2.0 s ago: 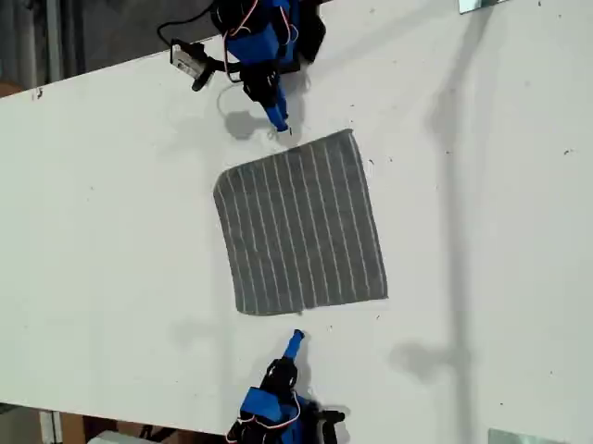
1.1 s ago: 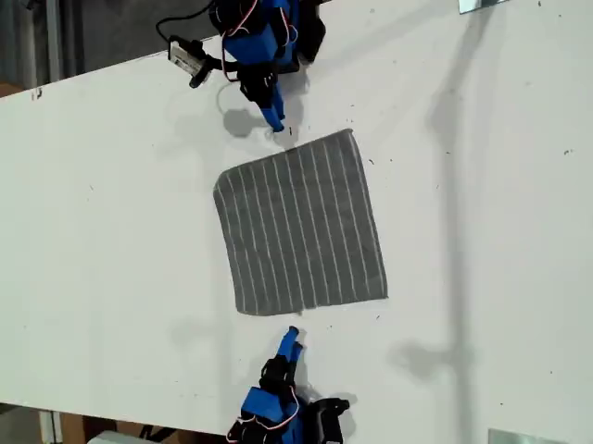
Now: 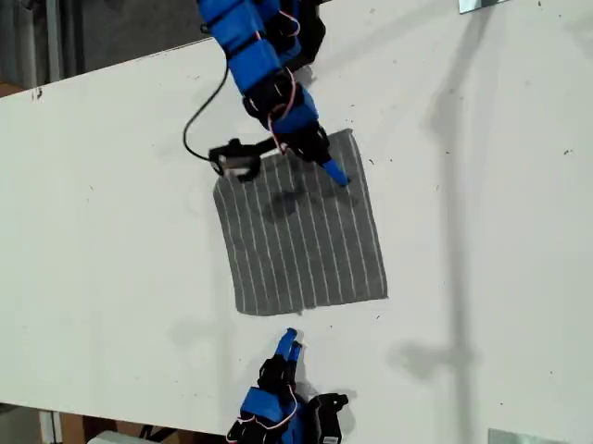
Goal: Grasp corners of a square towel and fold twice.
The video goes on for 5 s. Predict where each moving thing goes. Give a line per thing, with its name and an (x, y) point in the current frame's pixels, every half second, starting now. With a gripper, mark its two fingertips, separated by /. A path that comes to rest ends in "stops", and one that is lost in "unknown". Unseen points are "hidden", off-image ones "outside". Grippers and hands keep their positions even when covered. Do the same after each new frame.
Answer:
grey striped towel: (300, 228) (301, 226) (300, 222) (300, 222) (300, 222) (300, 222) (303, 225) (296, 232) (290, 240) (277, 237) (265, 237)
robot's left gripper: (298, 340)/(296, 332) (298, 340)/(296, 332) (304, 339)/(303, 332) (325, 319)/(329, 306) (366, 287)/(375, 271) (376, 275)/(384, 261) (382, 272)/(382, 272) (379, 276)/(379, 276) (333, 293)/(333, 293) (285, 310)/(285, 310) (256, 312)/(256, 312)
robot's right gripper: (323, 154)/(311, 129) (336, 132)/(319, 105) (340, 142)/(340, 141) (342, 143)/(342, 143) (343, 145)/(343, 145) (345, 144)/(344, 144) (348, 147)/(348, 147) (341, 162)/(341, 162) (274, 181)/(274, 181) (231, 189)/(231, 189) (218, 191)/(218, 191)

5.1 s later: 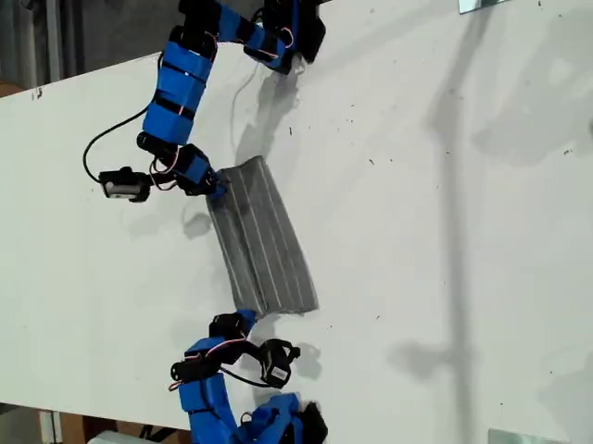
grey striped towel: (262, 238) (269, 238) (273, 239) (275, 241) (277, 241) (279, 241) (280, 241) (262, 196) (259, 187) (257, 212) (255, 227)
robot's left gripper: (253, 314)/(253, 314) (267, 312)/(267, 312) (295, 304)/(295, 304) (312, 300)/(313, 300) (311, 314)/(313, 299) (294, 330)/(298, 310) (293, 365)/(291, 347) (306, 361)/(303, 347) (304, 352)/(301, 341) (303, 345)/(301, 335) (303, 345)/(300, 335)
robot's right gripper: (218, 192)/(217, 192) (234, 187)/(234, 187) (257, 174)/(257, 174) (263, 172)/(262, 172) (272, 164)/(260, 144) (253, 157)/(239, 128) (253, 158)/(240, 132) (255, 131)/(255, 130) (253, 129)/(253, 128) (231, 196)/(230, 196) (232, 233)/(232, 232)

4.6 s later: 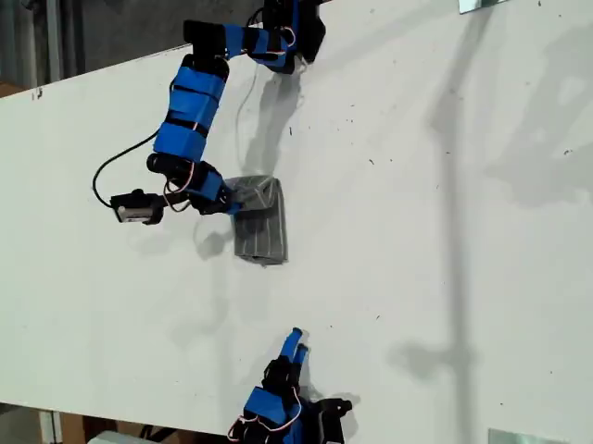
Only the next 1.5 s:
robot's right gripper: (232, 210)/(232, 210) (231, 237)/(229, 232) (199, 221)/(192, 202) (266, 145)/(267, 128)

